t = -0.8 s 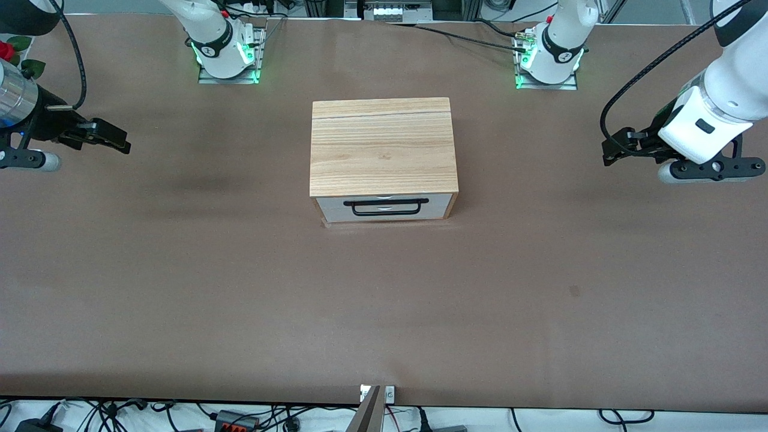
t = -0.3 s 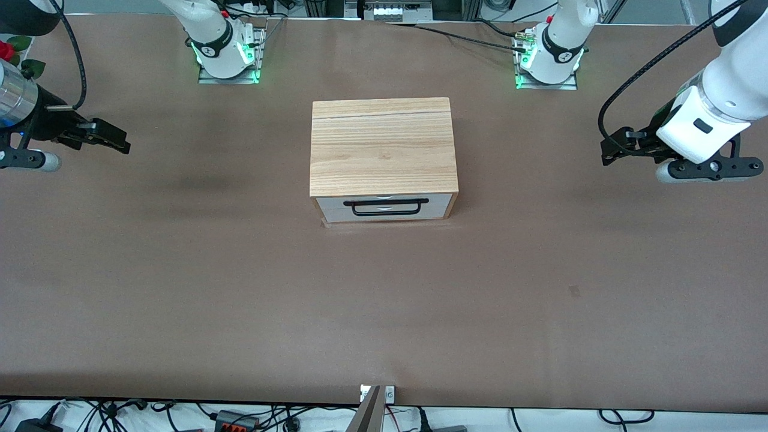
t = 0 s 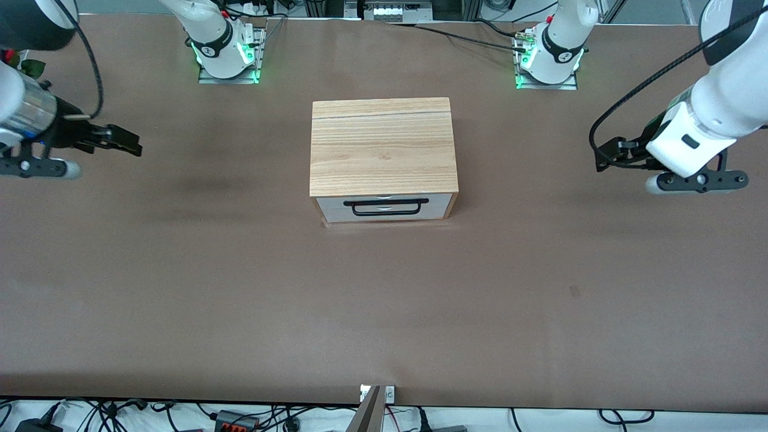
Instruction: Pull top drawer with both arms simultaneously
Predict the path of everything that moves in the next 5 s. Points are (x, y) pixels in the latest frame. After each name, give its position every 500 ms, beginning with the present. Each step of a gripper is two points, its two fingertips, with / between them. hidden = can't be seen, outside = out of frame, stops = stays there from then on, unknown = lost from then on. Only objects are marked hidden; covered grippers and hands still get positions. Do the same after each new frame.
wooden drawer with white front and black handle: (384, 157) (384, 157) (384, 157) (384, 157) (384, 157) (384, 157) (384, 158) (384, 158) (384, 162) (385, 181) (385, 191)
robot's left gripper: (598, 167)/(644, 166) (525, 205)/(562, 208) (462, 214)/(486, 226) (435, 211)/(445, 224) (412, 201)/(420, 212) (410, 203)/(414, 209) (410, 206)/(411, 208) (410, 207)/(411, 209) (410, 214)/(412, 216) (411, 235)/(412, 237) (412, 245)/(413, 247)
robot's right gripper: (96, 150)/(139, 152) (191, 163)/(224, 159) (283, 201)/(304, 192) (341, 220)/(351, 208) (357, 218)/(364, 209) (362, 215)/(364, 212) (362, 215)/(364, 212) (362, 216)/(364, 213) (362, 223)/(364, 220) (362, 244)/(363, 241) (358, 255)/(359, 253)

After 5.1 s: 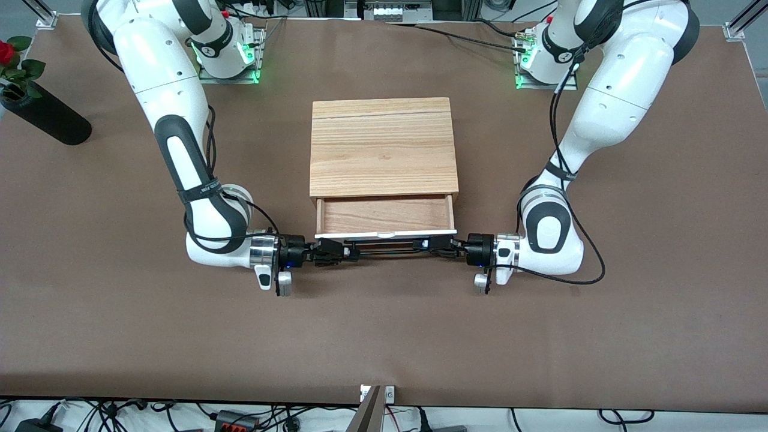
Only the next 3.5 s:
robot's left gripper: (413, 245)/(414, 247) (418, 245)/(422, 251) (432, 254)/(438, 265) (484, 260)/(501, 275) (538, 235)/(568, 256) (589, 204)/(630, 222) (622, 193)/(668, 207) (619, 187)/(667, 198)
robot's right gripper: (356, 257)/(358, 254) (342, 267)/(347, 255) (314, 258)/(331, 242) (232, 246)/(262, 228) (130, 199)/(172, 182) (66, 153)/(116, 147) (44, 153)/(90, 156) (44, 149)/(90, 152)

